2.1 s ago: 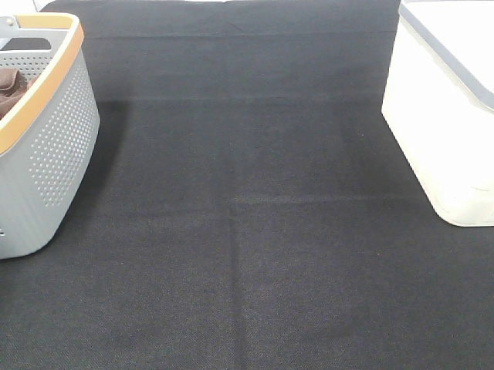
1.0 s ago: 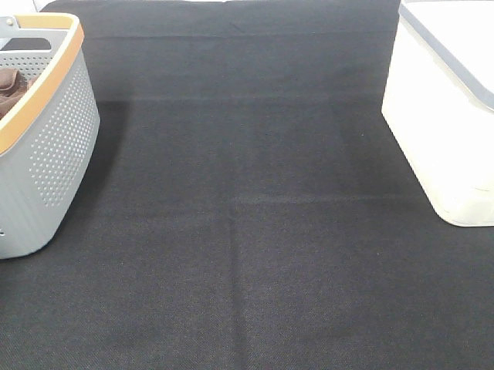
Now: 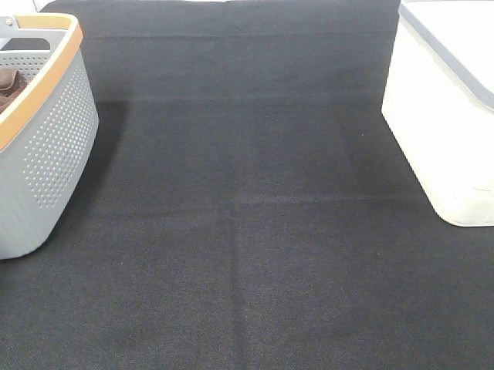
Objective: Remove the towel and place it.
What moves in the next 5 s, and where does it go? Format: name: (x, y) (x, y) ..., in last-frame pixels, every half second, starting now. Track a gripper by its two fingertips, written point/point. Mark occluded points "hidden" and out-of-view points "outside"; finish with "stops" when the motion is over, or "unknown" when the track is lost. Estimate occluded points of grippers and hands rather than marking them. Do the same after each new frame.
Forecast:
brown towel: (9, 92) (9, 87) (12, 60) (81, 51) (150, 42) (187, 33) (187, 32) (222, 41) (261, 54) (234, 40) (228, 39)
right gripper: outside outside outside outside outside outside (374, 123)/(378, 129) (277, 63)/(282, 71) (242, 57)/(245, 63) (255, 44)/(260, 50) (249, 30)/(258, 34)

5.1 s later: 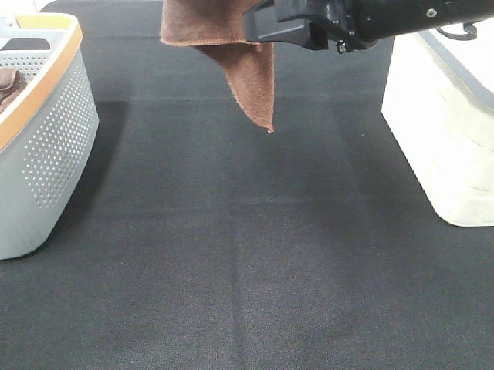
brown towel: (228, 40) (231, 40) (238, 44) (229, 48) (233, 56) (225, 83) (231, 95) (232, 76) (243, 62) (252, 81) (247, 113)
right gripper: (245, 26)/(256, 29) (242, 22)/(256, 25) (243, 17)/(257, 21) (255, 27)/(261, 31) (267, 51)/(272, 54) (314, 93)/(318, 96) (354, 33)/(359, 35) outside outside outside (337, 119)/(342, 120)

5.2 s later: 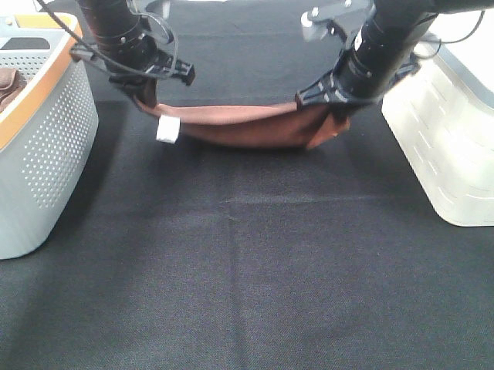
brown towel: (245, 126) (247, 142) (248, 158) (249, 174) (251, 189) (253, 204) (254, 214) stops
left gripper: (144, 108)/(150, 106) (140, 146)/(147, 145) (136, 184)/(143, 183) (132, 219)/(141, 218) (126, 204)/(147, 209) (121, 189)/(153, 200) (117, 180)/(157, 195) outside outside outside outside
right gripper: (337, 119)/(342, 120) (347, 147)/(352, 148) (357, 175)/(363, 175) (365, 202)/(373, 201) (356, 195)/(379, 190) (347, 188)/(385, 180) (342, 184)/(388, 174) outside outside outside outside

